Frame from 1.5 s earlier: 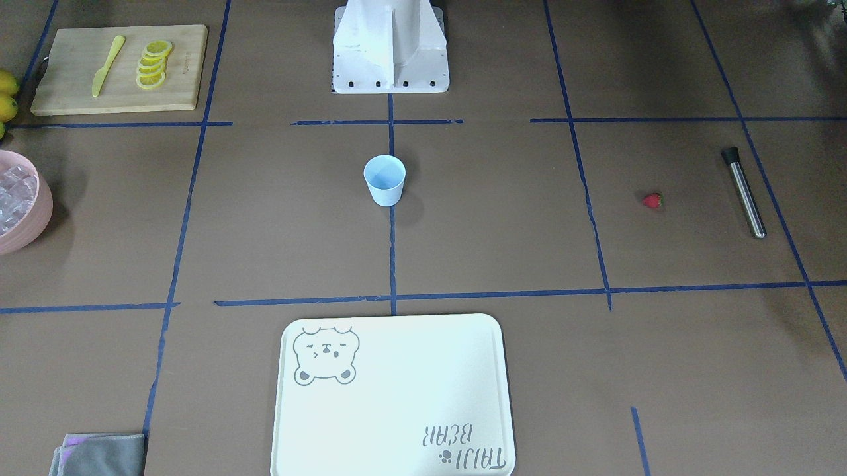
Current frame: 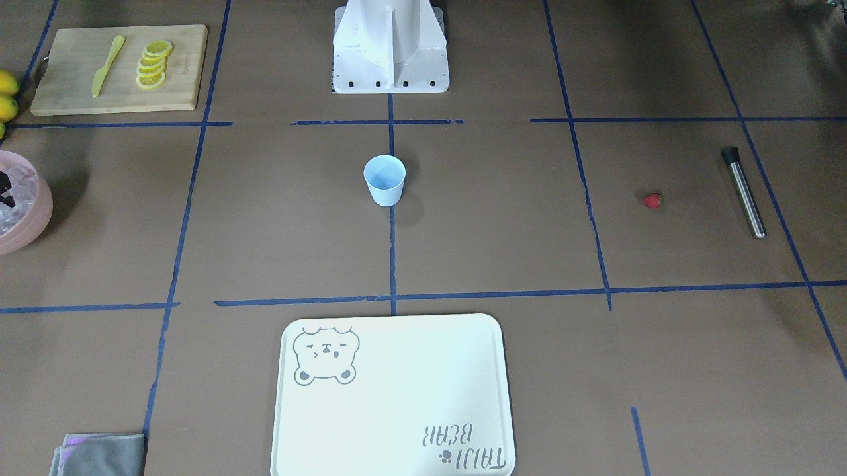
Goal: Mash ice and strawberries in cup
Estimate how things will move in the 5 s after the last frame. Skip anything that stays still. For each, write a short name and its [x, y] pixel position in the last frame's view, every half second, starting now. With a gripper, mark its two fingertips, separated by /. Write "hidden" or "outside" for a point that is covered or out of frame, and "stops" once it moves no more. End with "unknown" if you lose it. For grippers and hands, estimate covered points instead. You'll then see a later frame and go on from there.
clear ice cube: hidden hidden hidden hidden hidden hidden [25, 192] [140, 188] [253, 167] [331, 157] [353, 161]
robot's right gripper: [2, 207]/outside [2, 204]/outside outside outside outside outside [19, 197]/[3, 201] [140, 188]/[126, 191] [276, 165]/[264, 167] [350, 149]/[338, 150] [387, 157]/[375, 158]

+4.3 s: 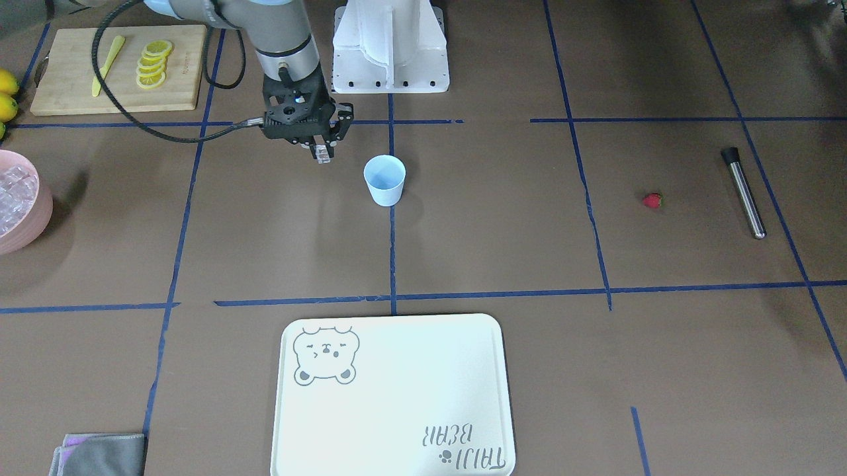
clear ice cube: [323, 155] [345, 159] [367, 164] [384, 168] hidden hidden hidden hidden hidden hidden hidden
robot's right gripper: [326, 152]/[313, 153] [377, 151]/[365, 152] [392, 162]/[381, 162] [404, 158]/[370, 159] [410, 156]/[362, 158] [394, 166]/[345, 168] [300, 179]/[247, 187] [120, 187]/[58, 204] [9, 174]/outside outside outside

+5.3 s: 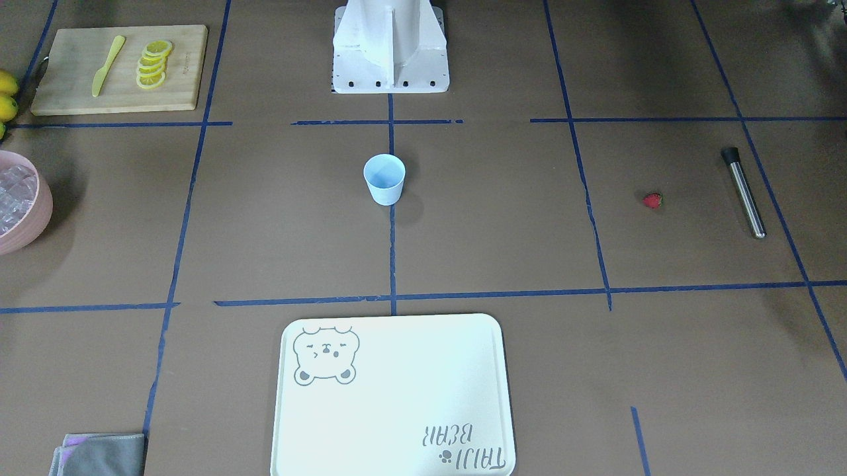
clear ice cube: hidden hidden hidden hidden hidden [45, 190] [159, 178] [273, 166] [366, 157] [380, 161] hidden
robot's right gripper: outside outside outside outside outside [43, 195]/[23, 198] [204, 185]/[186, 186] [326, 162]/[309, 162] [376, 153]/[360, 153] [389, 158]/[374, 157] [400, 156]/[361, 154]

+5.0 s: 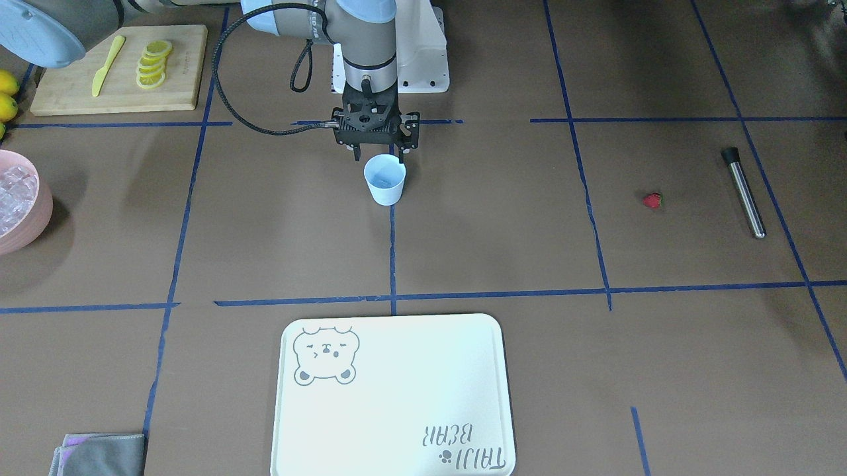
robot's right gripper: [400, 156]/[361, 154] [402, 158]/[352, 156] [325, 176]/[271, 180] [171, 191]/[110, 203] [25, 181]/outside outside outside outside outside outside outside

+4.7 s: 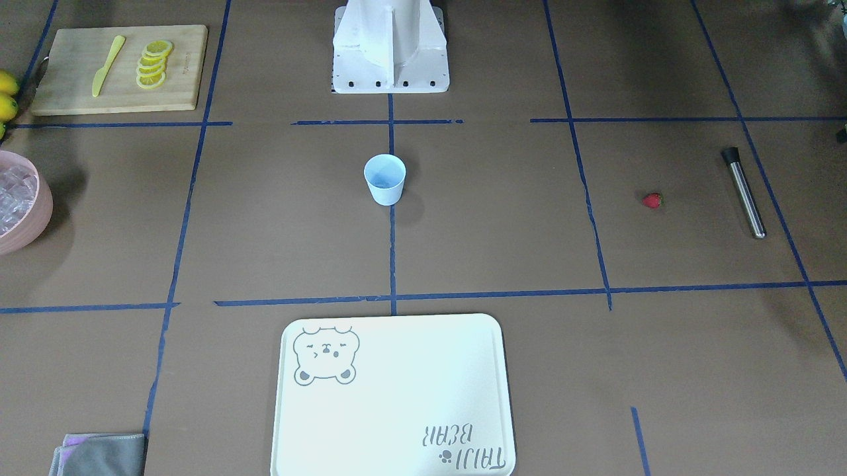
clear ice cube: hidden hidden hidden [55, 177] [201, 175] [326, 172] [385, 166] [385, 163] [386, 170] [386, 178] [386, 181]
robot's right gripper: outside outside outside [62, 180]/[47, 183] [222, 175]/[208, 177] [336, 169]/[324, 170] [397, 164]/[385, 164] [394, 162]/[382, 161] [404, 160]/[369, 158] [408, 155]/[359, 153] [377, 170]/[324, 170]

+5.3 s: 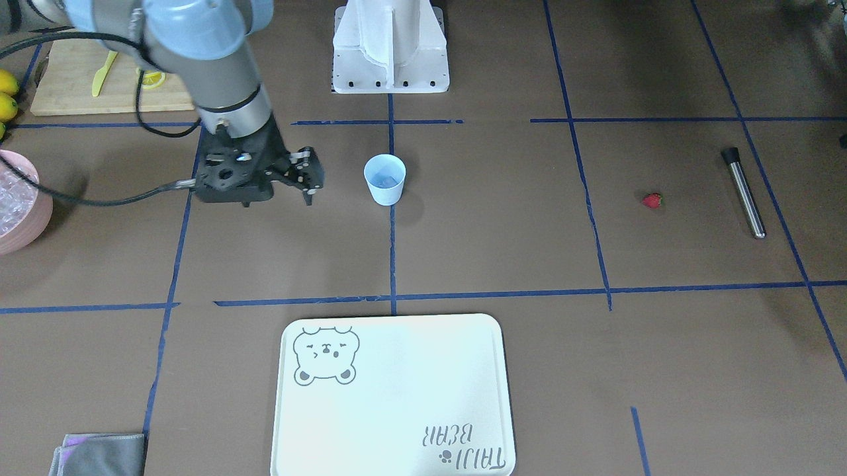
robot's left gripper: outside/[838, 145] outside/[843, 155] outside/[846, 161] outside/[846, 162] outside/[821, 160] [779, 183]/[733, 174] [718, 197]/[675, 193] [679, 202]/[638, 198] [669, 202]/[632, 198] [657, 202]/[641, 201] [652, 194]/[637, 192]
robot's right gripper: [312, 199]/[253, 202] [141, 233]/[74, 248] outside outside outside stops

